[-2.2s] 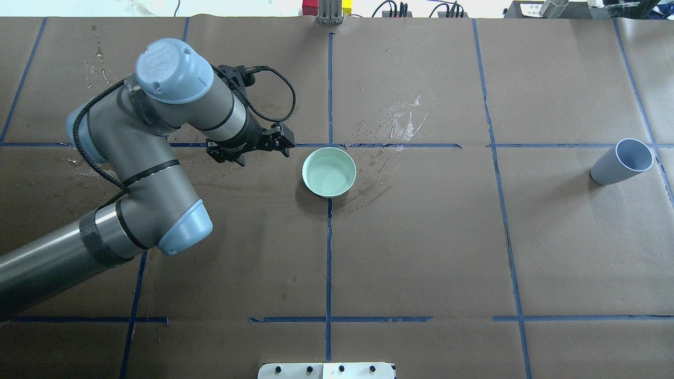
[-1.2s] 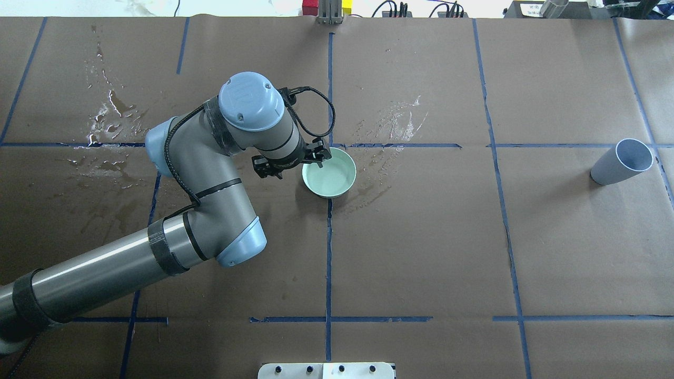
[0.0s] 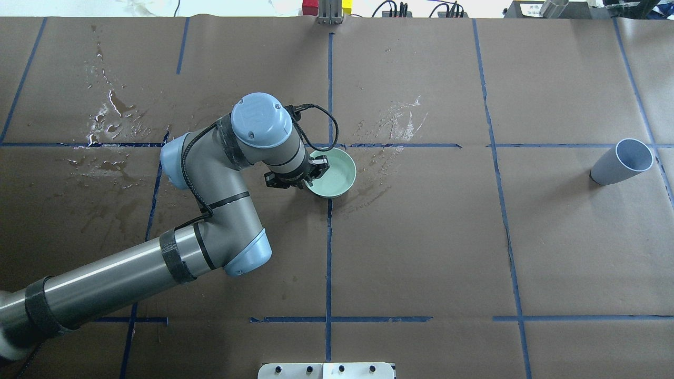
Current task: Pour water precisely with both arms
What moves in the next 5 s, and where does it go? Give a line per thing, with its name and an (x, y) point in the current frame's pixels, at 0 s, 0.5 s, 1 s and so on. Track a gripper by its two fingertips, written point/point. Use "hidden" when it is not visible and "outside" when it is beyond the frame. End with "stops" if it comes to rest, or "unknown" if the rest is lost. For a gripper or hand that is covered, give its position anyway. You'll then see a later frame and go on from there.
pale green bowl: (330, 173) (331, 176) (331, 169) (290, 149) (216, 139) (96, 163) (70, 170) (67, 172) (64, 174) (66, 178) (74, 183)
robot's left gripper: (299, 185)/(309, 182) (305, 183)/(306, 183) (300, 169)/(301, 168) (244, 149)/(245, 149) (151, 142)/(152, 141) (62, 162)/(63, 162) (24, 183)/(25, 183) (24, 180)/(24, 180) (34, 176)/(34, 176) (42, 182)/(42, 182) (42, 185)/(46, 184)

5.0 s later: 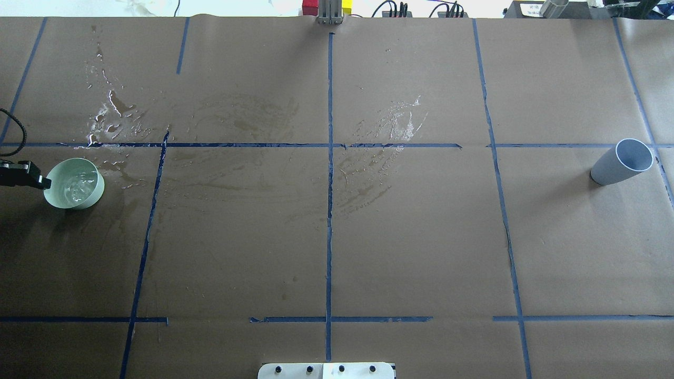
robot's left gripper: (42, 185)/(46, 184) (36, 185)/(51, 183) (2, 175)/(34, 176) outside outside outside outside outside outside outside outside

